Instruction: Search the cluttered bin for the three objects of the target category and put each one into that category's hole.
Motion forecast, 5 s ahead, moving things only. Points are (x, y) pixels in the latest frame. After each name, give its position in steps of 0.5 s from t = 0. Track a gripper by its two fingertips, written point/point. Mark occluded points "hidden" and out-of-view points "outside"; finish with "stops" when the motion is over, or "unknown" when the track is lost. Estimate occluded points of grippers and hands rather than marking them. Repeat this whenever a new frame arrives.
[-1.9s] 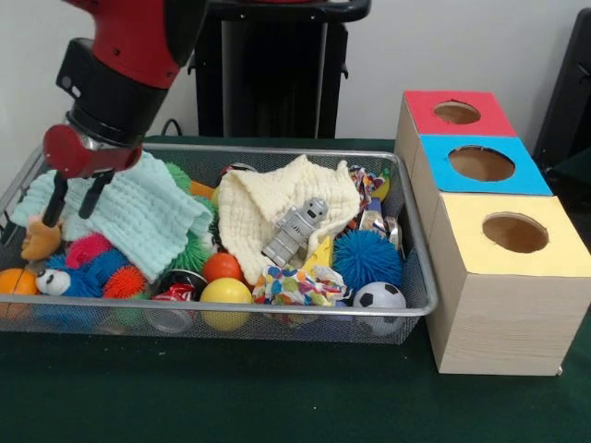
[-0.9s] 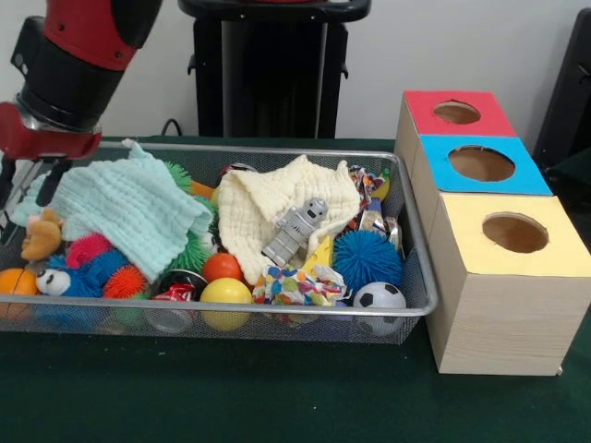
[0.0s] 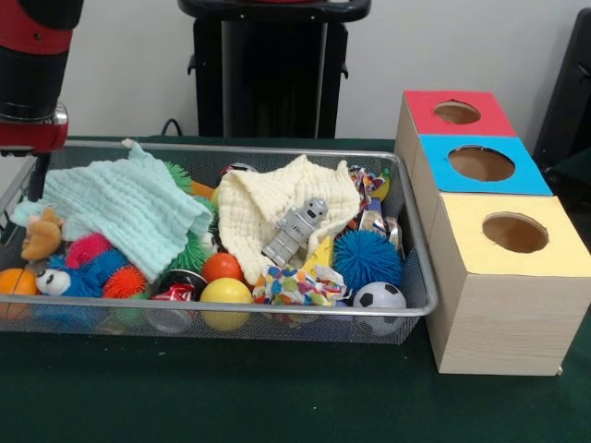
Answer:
brown plush monkey: (42, 236) (42, 236) (42, 236) (42, 236) (42, 236) (42, 235) (39, 233) (37, 230) (36, 228) (36, 226) (41, 211)
gripper: (19, 200)/outside (56, 207)/(19, 211) (70, 211)/(33, 216) (71, 220)/(34, 226) (70, 231)/(35, 237) (64, 228)/(31, 236) (50, 233)/(17, 241) (47, 236)/(15, 243) (32, 238)/(27, 239) (27, 236)/(26, 236) (30, 223)/(29, 224)

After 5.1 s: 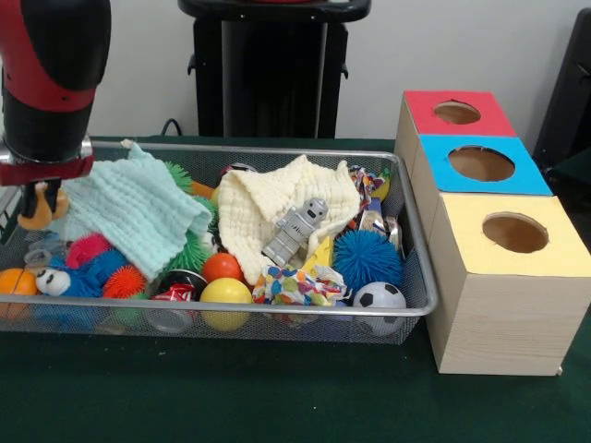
brown plush monkey: (42, 207) (47, 184) (83, 188) (110, 196) (118, 204) (119, 205) (114, 205) (114, 210) (138, 225) (150, 233) (152, 235)
gripper: (30, 223)/(29, 223) (32, 195)/(31, 195) (64, 196)/(63, 196) (100, 206)/(99, 206) (133, 218)/(97, 226) (142, 219)/(106, 228) (136, 215)/(101, 224) (113, 212)/(75, 218) (83, 218)/(43, 222) (45, 231)/(2, 234) (41, 246)/outside

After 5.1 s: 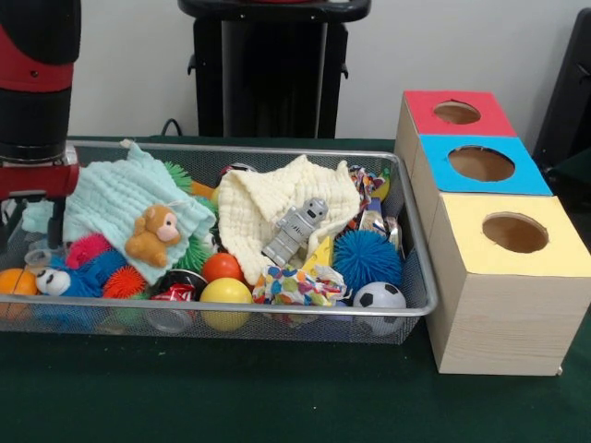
crushed clear plastic bottle: (48, 250) (48, 249) (48, 247) (50, 246) (48, 245) (48, 244) (48, 243) (47, 241) (48, 238) (43, 239) (43, 243)
gripper: (41, 249)/(1, 253) (54, 251)/(16, 257) (65, 253)/(29, 260) (70, 251)/(35, 260) (66, 248)/(34, 256) (51, 244)/(51, 244) (50, 244)/(50, 244) (61, 239)/(30, 248) (59, 238)/(25, 247) (49, 249)/(15, 258) (48, 254)/(14, 264)

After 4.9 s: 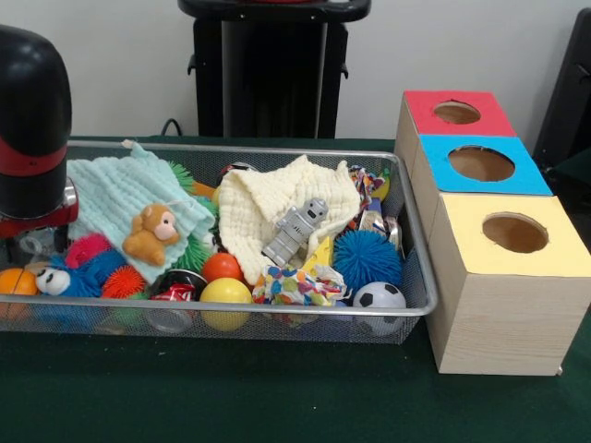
crushed clear plastic bottle: (42, 243) (44, 243) (44, 243) (44, 241) (45, 236) (47, 225) (45, 216) (42, 213) (42, 215) (42, 225) (47, 244)
gripper: (48, 254)/(14, 264) (31, 258)/(31, 258) (33, 257)/(33, 257) (52, 254)/(22, 263) (51, 253)/(19, 263) (52, 239)/(19, 249) (49, 219)/(16, 229) (43, 221)/(11, 231) (45, 223)/(13, 233) (44, 226)/(12, 237) (53, 237)/(23, 249)

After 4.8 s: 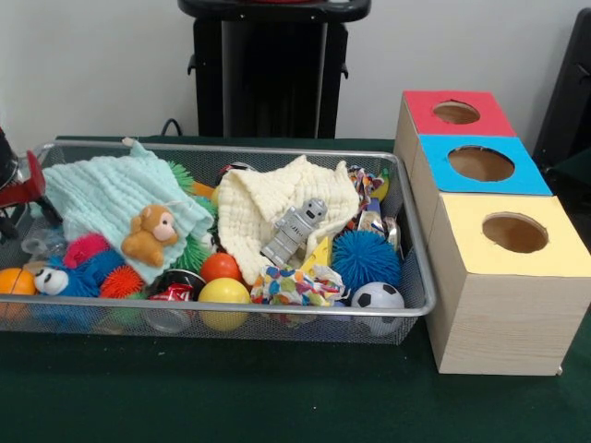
gripper: (44, 229)/(13, 239) (57, 243)/(27, 255) (56, 247)/(26, 259) (64, 251)/(33, 264) (59, 257)/(46, 263) (59, 257)/(46, 263) (58, 257)/(45, 263) (61, 259)/(47, 265) (65, 260)/(57, 263) (80, 251)/(80, 251) (90, 235)/(90, 235)

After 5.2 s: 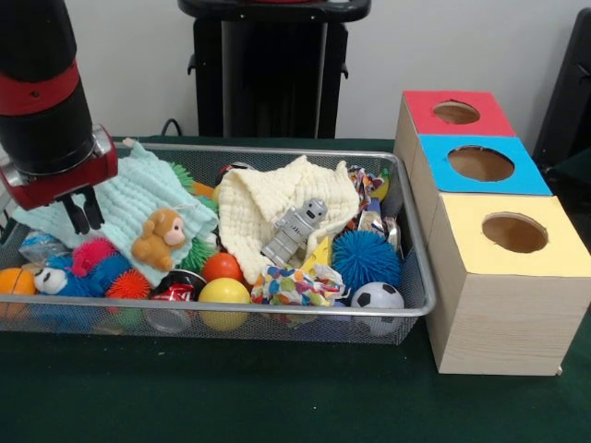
crushed clear plastic bottle: (44, 247) (44, 247) (44, 247) (43, 247) (42, 246) (43, 247) (43, 247) (44, 247) (46, 243) (49, 238) (51, 236)
gripper: (86, 233)/(86, 233) (73, 232)/(73, 232) (69, 237)/(67, 237) (60, 246)/(25, 259) (42, 256)/(7, 268) (40, 257)/(5, 269) (45, 258)/(12, 271) (48, 259)/(15, 272) (52, 253)/(20, 266) (64, 237)/(34, 251) (65, 237)/(37, 249)

